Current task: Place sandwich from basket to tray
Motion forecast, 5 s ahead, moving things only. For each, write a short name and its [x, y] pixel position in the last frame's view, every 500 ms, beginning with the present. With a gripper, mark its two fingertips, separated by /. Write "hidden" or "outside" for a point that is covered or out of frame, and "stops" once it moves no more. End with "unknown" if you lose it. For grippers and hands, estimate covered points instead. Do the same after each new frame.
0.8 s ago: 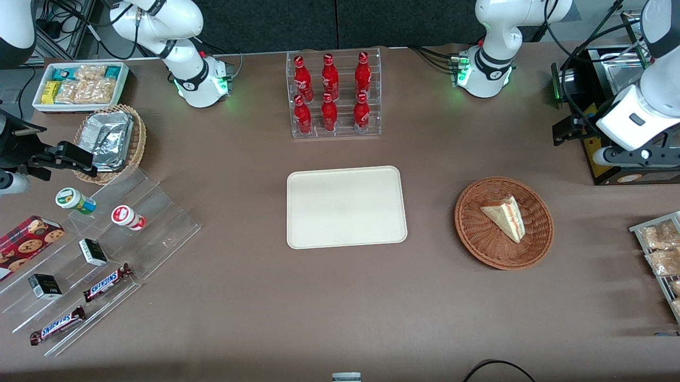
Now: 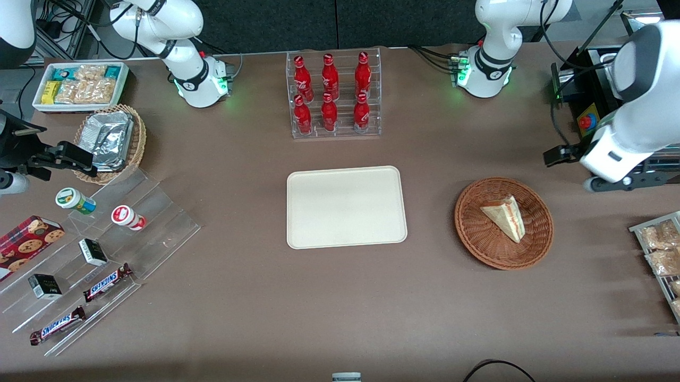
triangular sandwich: [506, 218] [506, 218] [506, 218] [506, 218] [506, 218] [506, 218] [506, 216] [458, 212] [409, 208] [379, 206] [370, 206]
gripper: [548, 164]/[588, 159] [526, 186]/[558, 174] [514, 203]/[541, 188] [504, 217]/[528, 201] [498, 218]/[521, 202] [497, 215]/[514, 202] [505, 208]/[512, 202] [478, 203]/[483, 201] [408, 189]/[414, 188] [366, 191]/[371, 190] [354, 193]/[360, 193]

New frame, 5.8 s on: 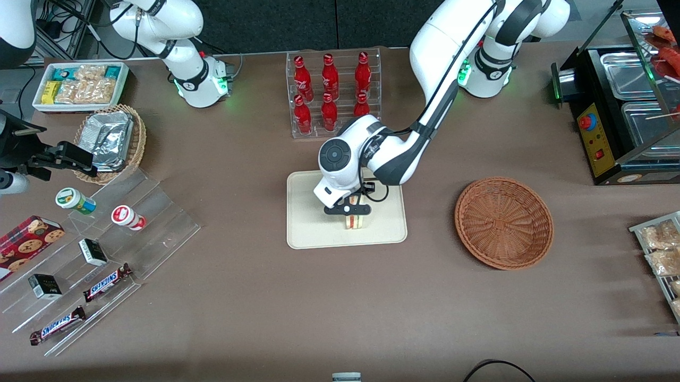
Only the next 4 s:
gripper: [353, 195]/[358, 195] [352, 196]/[360, 196] [343, 197]/[370, 196] [341, 194]/[371, 191] [365, 194]/[397, 188] [410, 209]/[444, 199] [479, 186]/[517, 180] [530, 141]/[572, 138] unknown

